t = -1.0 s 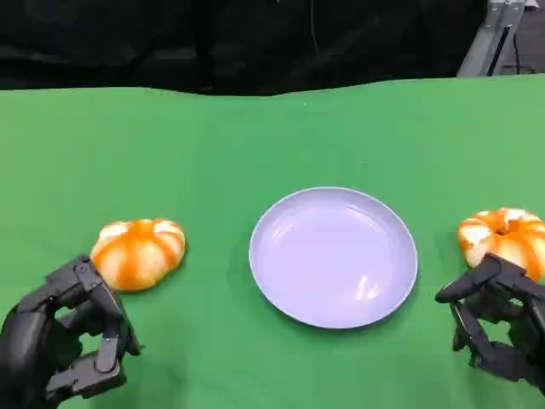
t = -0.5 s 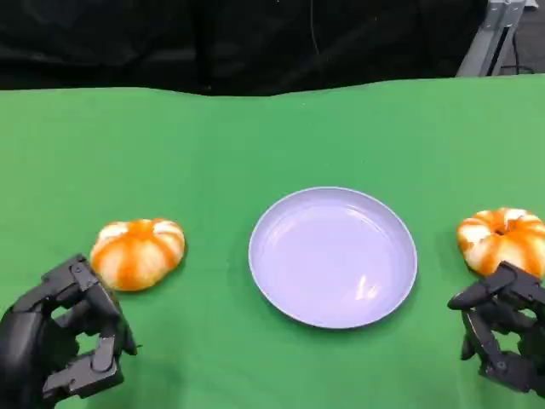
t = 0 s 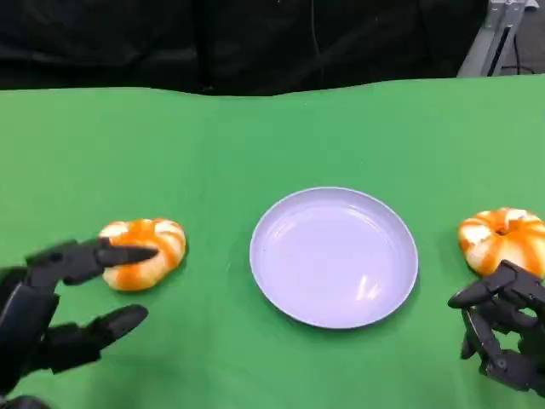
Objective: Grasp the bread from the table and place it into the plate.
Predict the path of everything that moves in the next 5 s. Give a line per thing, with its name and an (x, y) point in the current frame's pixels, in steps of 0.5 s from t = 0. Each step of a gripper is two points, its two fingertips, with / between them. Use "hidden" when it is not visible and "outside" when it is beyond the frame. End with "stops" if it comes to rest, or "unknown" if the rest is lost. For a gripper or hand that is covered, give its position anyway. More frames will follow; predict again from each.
orange striped bread: (138, 254) (138, 254) (138, 254) (138, 254) (138, 254) (138, 254) (138, 254) (138, 254) (138, 254) (142, 255) (158, 238)
left gripper: (146, 311)/(158, 251) (118, 279)/(144, 176) (125, 288)/(154, 214) (133, 292)/(158, 231) (136, 290)/(155, 224) (140, 291)/(151, 228) (147, 288)/(156, 229) (152, 286)/(161, 228) (153, 285)/(159, 228) (154, 284)/(163, 234) (164, 272)/(174, 229)

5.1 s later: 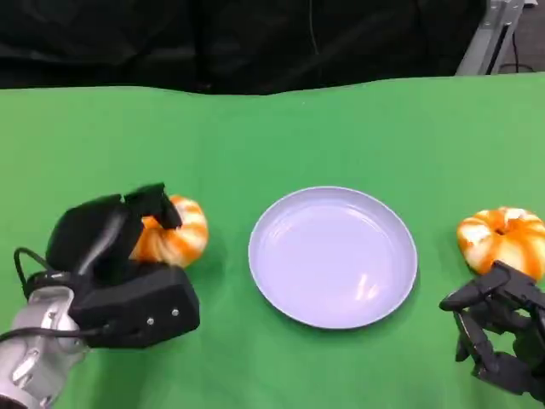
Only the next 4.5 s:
orange striped bread: (163, 233) (228, 159) (316, 181) (329, 223) (324, 256) (326, 271) (327, 279) stops
left gripper: (167, 268)/(177, 227) (233, 201)/(238, 157) (313, 222)/(326, 177) (318, 263)/(340, 221) (312, 288)/(340, 245) (321, 286)/(354, 217) (313, 287)/(338, 190) (247, 272)/(282, 219) (153, 305)/(160, 383) (139, 315)/(151, 385)
right gripper: (456, 311)/(439, 306) (454, 310)/(437, 305) (450, 305)/(433, 299) (447, 304)/(430, 298) (446, 303)/(429, 297) (446, 302)/(429, 296) (446, 301)/(428, 293) (448, 301)/(430, 293) (449, 303)/(432, 297) (458, 299)/(440, 292)

